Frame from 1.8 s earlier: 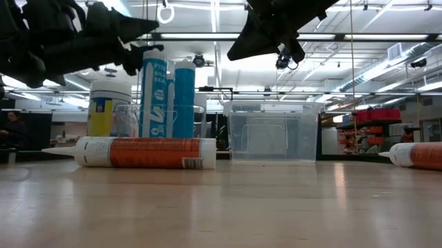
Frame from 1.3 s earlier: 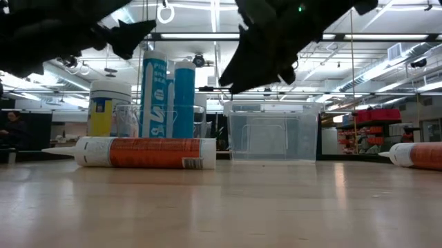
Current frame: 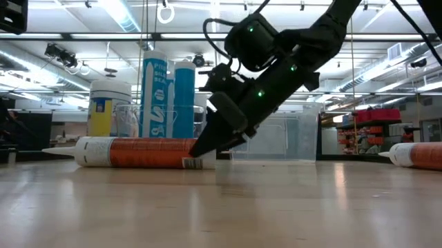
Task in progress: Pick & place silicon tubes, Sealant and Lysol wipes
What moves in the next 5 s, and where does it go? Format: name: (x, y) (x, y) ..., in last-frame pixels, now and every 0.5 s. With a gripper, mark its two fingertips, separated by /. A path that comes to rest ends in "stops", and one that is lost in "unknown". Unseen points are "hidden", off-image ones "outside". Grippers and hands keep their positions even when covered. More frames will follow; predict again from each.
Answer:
orange and white sealant tube: (137, 152) (136, 152) (135, 152) (126, 153) (114, 154) (113, 154) (114, 151) (125, 148) (140, 152) (153, 156) (156, 156)
robot's left gripper: outside outside outside outside outside outside (2, 74)/outside (20, 74)/outside (20, 76)/outside stops
robot's right gripper: (193, 153)/(207, 153) (195, 158)/(204, 158) (197, 159)/(203, 160) (201, 164)/(207, 167) (209, 169)/(214, 175) (206, 168)/(211, 175) (206, 164)/(210, 171) (235, 140)/(236, 149) (250, 146)/(251, 161) (186, 60)/(194, 88) (120, 111)/(142, 124)

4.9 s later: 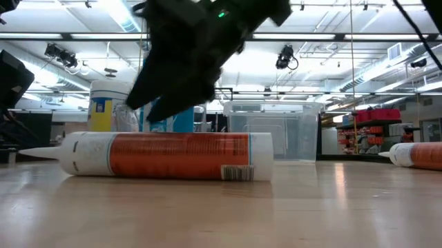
orange and white sealant tube: (156, 156) (156, 156) (180, 127) (218, 72) (266, 0) (207, 0) (186, 0) (173, 0) (171, 0) (164, 0) (151, 0)
robot's left gripper: (18, 78)/outside (19, 79)/outside (22, 73)/outside (31, 52)/outside outside outside outside outside outside outside outside
robot's right gripper: (134, 104)/(153, 119) (115, 163)/(139, 165) (140, 159)/(153, 160) (194, 82)/(201, 88) outside outside outside outside outside outside outside

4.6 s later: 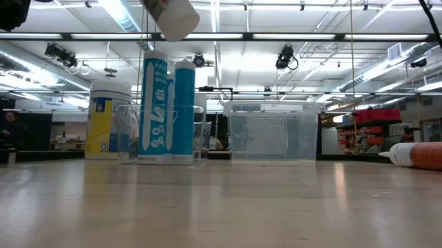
orange and white sealant tube: (162, 0) (148, 0) (147, 0) (150, 0) (155, 0) (172, 0) (229, 0) (259, 12) (252, 44) (246, 75) (244, 93)
robot's right gripper: outside outside outside outside outside outside outside (238, 1)/(247, 6) (236, 34)/(245, 39) (235, 62)/(244, 66) (232, 83)/(242, 86)

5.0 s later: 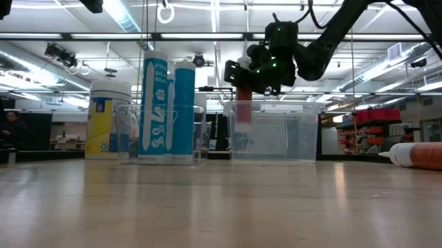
orange and white sealant tube: (244, 93) (245, 99) (243, 98) (241, 76) (238, 17) (202, 0) hidden hidden (168, 0) stops
robot's right gripper: (232, 83)/(242, 86) (232, 92)/(243, 93) (231, 90)/(241, 92) (225, 69)/(234, 72) outside outside outside outside outside outside outside

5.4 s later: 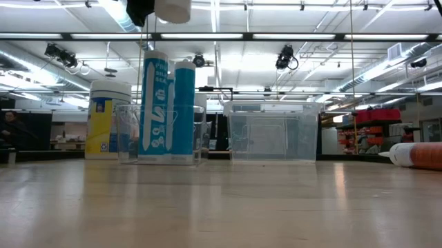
orange and white sealant tube: (173, 0) (181, 0) (229, 0) (238, 29) (249, 76) (251, 101) (250, 108) (249, 115) (249, 118) stops
robot's left gripper: outside (181, 3)/outside outside outside outside outside (170, 1)/outside (170, 1)/outside (170, 3)/outside stops
robot's right gripper: outside outside outside (221, 9)/(230, 14) (238, 50)/(246, 54) (238, 77)/(247, 81) (237, 92)/(246, 95) (235, 95)/(245, 99) (231, 96)/(245, 99) (231, 83)/(245, 87) (236, 62)/(250, 69)

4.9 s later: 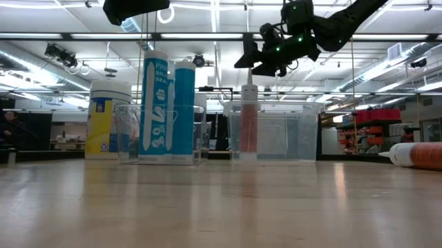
robot's left gripper: (170, 4)/outside (168, 12)/outside (165, 21)/outside (165, 22)/outside (163, 27)/(162, 3) (163, 27)/(162, 3) (163, 28)/(162, 5) (163, 28)/(161, 6) (162, 29)/(161, 7) (160, 32)/(150, 4) (148, 31)/outside
robot's right gripper: (235, 66)/(249, 73) (257, 27)/(268, 39) (334, 60)/(346, 75) (374, 104)/(400, 101) (385, 126)/(414, 122) (377, 126)/(409, 121) (397, 147)/(421, 133) (391, 145)/(413, 131) (393, 121)/(412, 115) outside outside

